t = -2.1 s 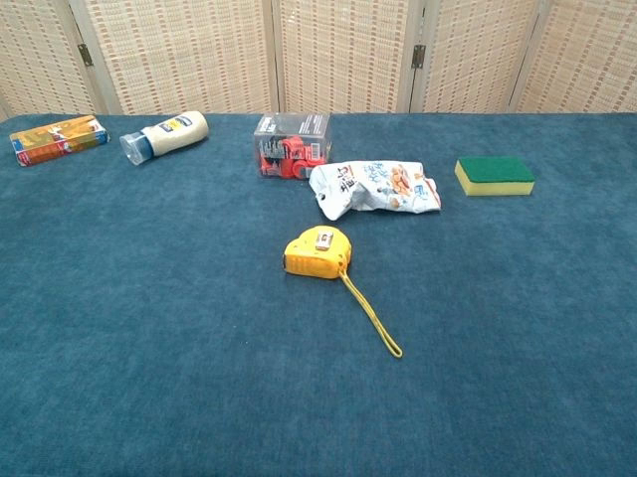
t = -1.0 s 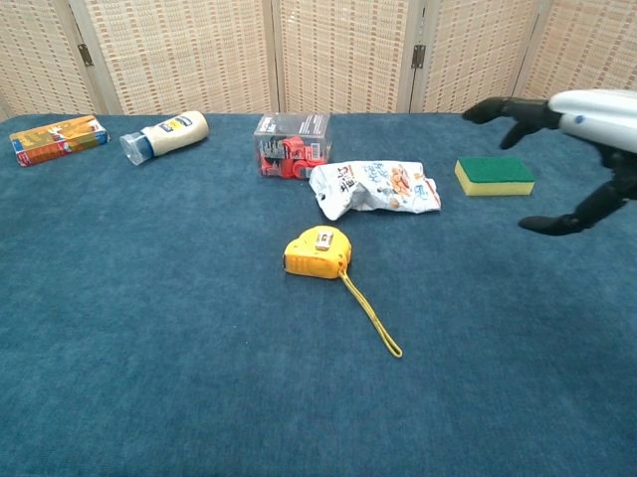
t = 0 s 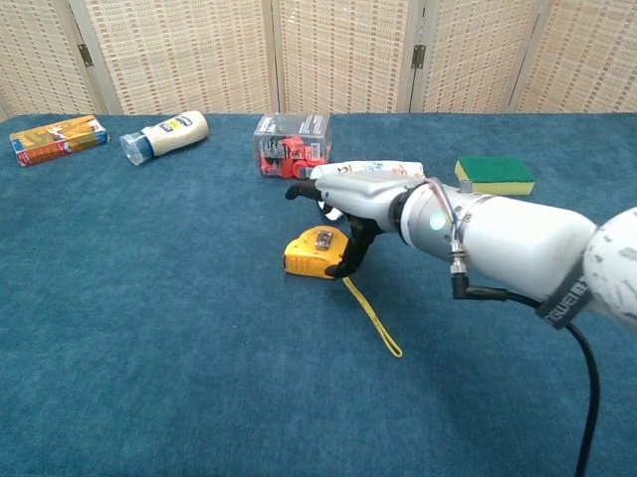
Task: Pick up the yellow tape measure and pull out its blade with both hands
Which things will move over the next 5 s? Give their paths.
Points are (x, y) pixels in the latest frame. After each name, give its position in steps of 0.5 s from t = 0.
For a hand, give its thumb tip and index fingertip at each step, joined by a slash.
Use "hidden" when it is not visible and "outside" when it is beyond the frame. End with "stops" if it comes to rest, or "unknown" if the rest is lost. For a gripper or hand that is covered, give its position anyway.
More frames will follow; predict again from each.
yellow tape measure: (324, 259) (324, 259) (325, 259) (327, 253) (356, 216) (382, 169) (345, 155) (309, 157) (291, 159) (280, 162) (268, 163)
left robot hand: outside outside outside outside outside (88, 160)/(127, 87) (177, 146)/(194, 73) (211, 134)/(207, 70) (220, 141)/(214, 80) (231, 147)/(225, 89) (243, 148)/(237, 92)
right robot hand: (326, 271)/(287, 196) (323, 282)/(285, 212) (328, 280)/(297, 225) (330, 272)/(303, 225) (358, 236)/(330, 185) (385, 193)/(354, 135) (347, 180)/(320, 118) (311, 181)/(291, 120) (292, 183)/(277, 123) (279, 184)/(268, 126) (266, 186)/(255, 128)

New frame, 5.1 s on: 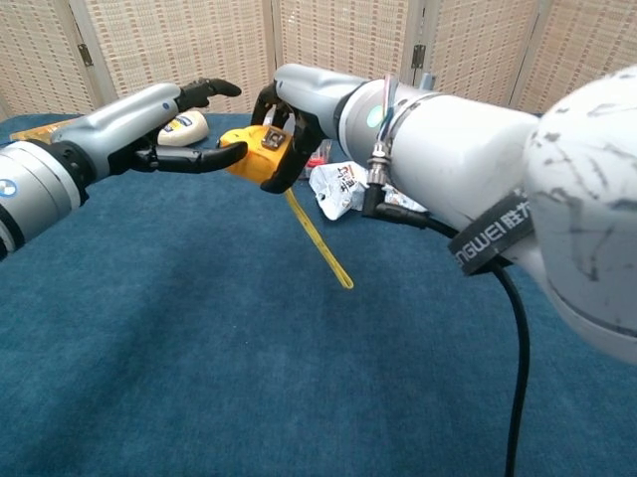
left robot hand: (246, 148)/(240, 92) (251, 153)/(244, 99) (243, 156)/(235, 104) (235, 156)/(227, 105) (231, 157)/(223, 107) (227, 156)/(220, 109) (223, 155)/(217, 109) (203, 148)/(210, 111) (187, 143)/(203, 112) (181, 141)/(191, 110) (178, 139)/(187, 110)
right robot hand: (263, 186)/(253, 128) (254, 186)/(245, 127) (255, 186)/(246, 128) (259, 186)/(249, 129) (261, 188)/(251, 130) (263, 190)/(253, 132) (266, 191)/(256, 134) (271, 192)/(261, 137) (275, 192)/(265, 136) stops

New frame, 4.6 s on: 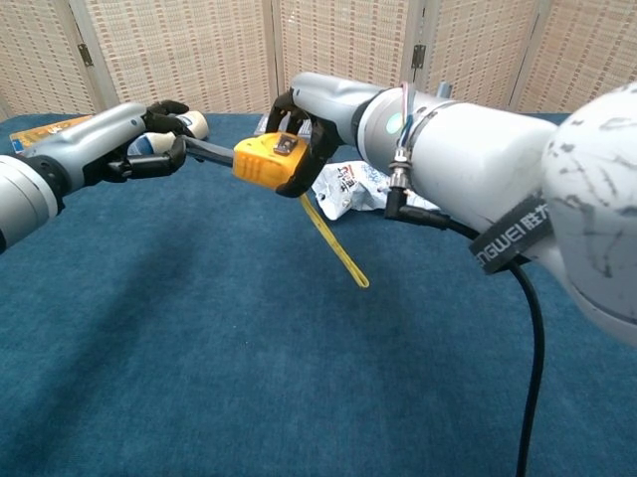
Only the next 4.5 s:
yellow tape measure: (272, 170) (272, 170) (273, 167) (274, 166) (278, 163) (287, 156) (299, 145) (315, 138) (347, 128) (367, 126)
left robot hand: (180, 140)/(188, 109) (177, 139)/(187, 110) (173, 134)/(188, 114) (174, 136)/(189, 114) (163, 138)/(179, 119) (147, 136)/(166, 122) (113, 136)/(133, 123) (68, 134)/(92, 123) (33, 125)/(61, 114) (14, 120)/(45, 110)
right robot hand: (278, 191)/(268, 135) (279, 191)/(269, 136) (282, 188)/(272, 134) (284, 188)/(274, 134) (299, 184)/(287, 131) (323, 176)/(307, 123) (367, 163)/(345, 111) (426, 157)/(398, 105) (511, 151)/(476, 97) (586, 156)/(545, 100)

